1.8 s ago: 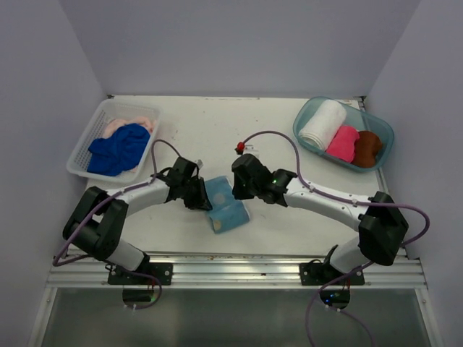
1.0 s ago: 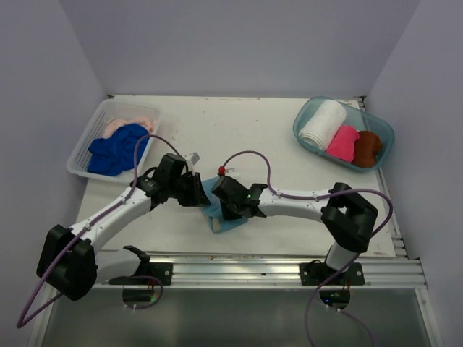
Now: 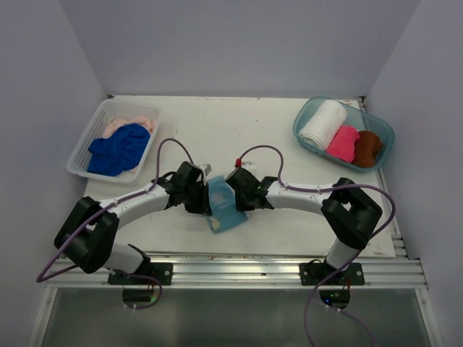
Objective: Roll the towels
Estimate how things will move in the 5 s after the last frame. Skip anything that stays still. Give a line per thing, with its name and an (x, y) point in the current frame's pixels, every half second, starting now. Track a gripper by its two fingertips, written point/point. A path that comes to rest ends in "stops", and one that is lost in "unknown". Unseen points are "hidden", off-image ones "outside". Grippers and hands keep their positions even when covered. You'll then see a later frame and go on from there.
light blue patterned towel: (225, 205) (222, 207) (220, 209) (217, 205) (213, 205) (217, 206) (225, 211) (231, 214) stops
robot's left gripper: (209, 213)/(211, 213) (209, 217)/(210, 217) (213, 202)/(216, 202) (226, 218)/(240, 229) (220, 220)/(231, 231) (224, 220)/(227, 223) (232, 221)/(232, 221) (240, 227)/(240, 227) stops
robot's right gripper: (240, 206)/(241, 206) (239, 196)/(239, 195) (249, 183)/(250, 183) (272, 190)/(273, 190) (272, 190)/(274, 190) (275, 188)/(277, 189) (272, 188)/(274, 188) (243, 208)/(257, 209) (246, 211)/(266, 216) (248, 215)/(258, 218) (251, 214)/(251, 214)

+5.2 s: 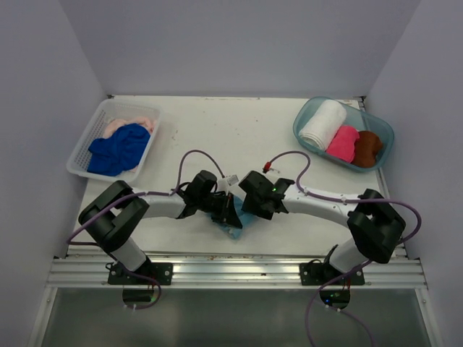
light blue patterned towel: (232, 215) (234, 215) (234, 215) (232, 215) (229, 215) (228, 215) (231, 215) (232, 215) (235, 215) (237, 215) (243, 215)
robot's left gripper: (241, 226)/(241, 226) (244, 226)/(244, 226) (242, 225)/(242, 225) (241, 225)/(241, 225) (240, 222)/(240, 222) (234, 212)/(241, 212) (239, 218)/(240, 217) (245, 225)/(245, 224) (243, 229)/(243, 228) (236, 219)/(237, 219) (226, 209)/(232, 211)
robot's right gripper: (246, 209)/(259, 214) (254, 206)/(268, 212) (249, 213)/(262, 218) (242, 212)/(254, 218) (243, 212)/(243, 212) (251, 213)/(252, 213) (252, 214)/(253, 214) (253, 214)/(253, 215) (253, 215)/(253, 215) (255, 215)/(255, 215) (260, 214)/(260, 214)

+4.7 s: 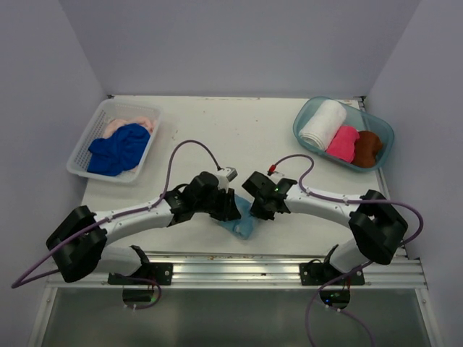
light blue patterned towel: (238, 215) (246, 215) (248, 215) (246, 213) (246, 213) (248, 212) (252, 210) (252, 212) (251, 217) stops
robot's left gripper: (236, 214)/(240, 215) (225, 209)/(236, 213) (242, 217)/(255, 228) (250, 220)/(262, 233) (254, 222)/(265, 236) (254, 224)/(258, 229) (251, 218)/(251, 218) (252, 222)/(252, 222) (252, 226)/(252, 226) (249, 227)/(249, 227) (241, 213)/(253, 218)
robot's right gripper: (256, 215)/(256, 215) (266, 216)/(266, 216) (267, 216)/(267, 216) (268, 217)/(268, 217) (269, 217)/(269, 217) (268, 217)/(269, 217) (260, 205)/(272, 213) (265, 208)/(278, 217) (258, 208)/(270, 217) (256, 210)/(263, 216) (263, 207)/(265, 209)

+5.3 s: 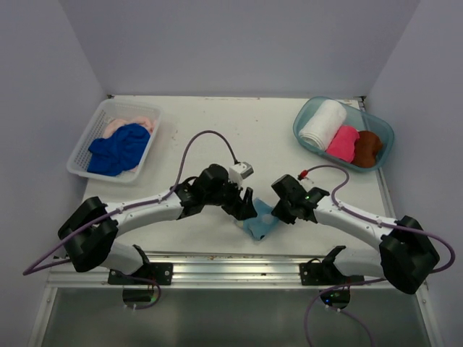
light blue patterned towel: (257, 219) (257, 219) (258, 219) (258, 219) (258, 220) (257, 221) (255, 223) (251, 224) (249, 225) stops
robot's left gripper: (245, 205)/(257, 215) (256, 214)/(268, 233) (255, 214)/(267, 234) (255, 218)/(266, 235) (260, 229)/(262, 231) (256, 227)/(258, 229) (252, 231)/(254, 232) (249, 232)/(251, 233) (248, 232)/(249, 233) (243, 228)/(252, 232) (234, 220)/(234, 220)
robot's right gripper: (274, 214)/(277, 216) (272, 213)/(275, 215) (271, 213)/(274, 215) (272, 213)/(275, 215) (274, 215)/(277, 217) (269, 212)/(274, 216) (268, 206)/(279, 215) (257, 212)/(269, 219) (250, 214)/(261, 223) (254, 217)/(257, 220) (257, 217)/(260, 220)

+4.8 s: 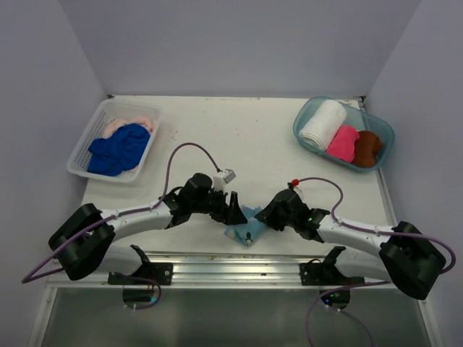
light blue patterned towel: (246, 226) (248, 225) (251, 223) (255, 218) (255, 222) (255, 225) (255, 226) (261, 222) (263, 219) stops
robot's left gripper: (235, 215)/(246, 220) (232, 229)/(232, 229) (239, 225)/(239, 225) (240, 216)/(240, 216) (229, 212)/(234, 213) (245, 210)/(260, 222) (246, 208)/(261, 218) (250, 218)/(266, 232) (251, 217)/(265, 233) (253, 208)/(269, 226) (250, 207)/(266, 225)
robot's right gripper: (256, 218)/(259, 220) (257, 217)/(261, 219) (258, 218)/(261, 219) (264, 213)/(267, 214) (265, 213)/(269, 215) (265, 214)/(269, 216) (266, 219)/(270, 221) (274, 211)/(277, 214) (273, 208)/(276, 211) stops

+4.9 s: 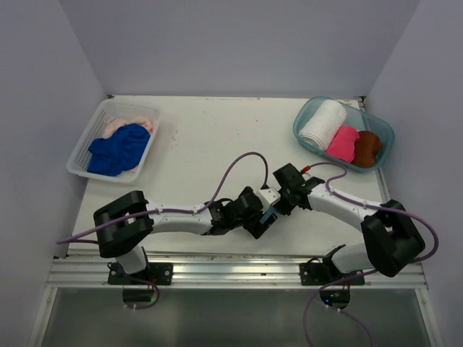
robot's left gripper: (251, 207)/(266, 226) (254, 211)/(264, 223) (255, 216)/(257, 218) (251, 221)/(253, 223) (251, 223)/(253, 224) (243, 218)/(256, 223) (242, 211)/(257, 225) (247, 216)/(261, 232) (252, 221)/(257, 226) (251, 219)/(253, 221) (252, 223)/(254, 223)
robot's right gripper: (271, 205)/(274, 208) (271, 205)/(274, 208) (267, 200)/(276, 208) (266, 198)/(281, 210) (257, 207)/(269, 216) (259, 206)/(263, 210) (264, 209)/(268, 212) (263, 209)/(268, 212) (263, 209)/(269, 213) (260, 200)/(276, 212) (261, 206)/(277, 217)

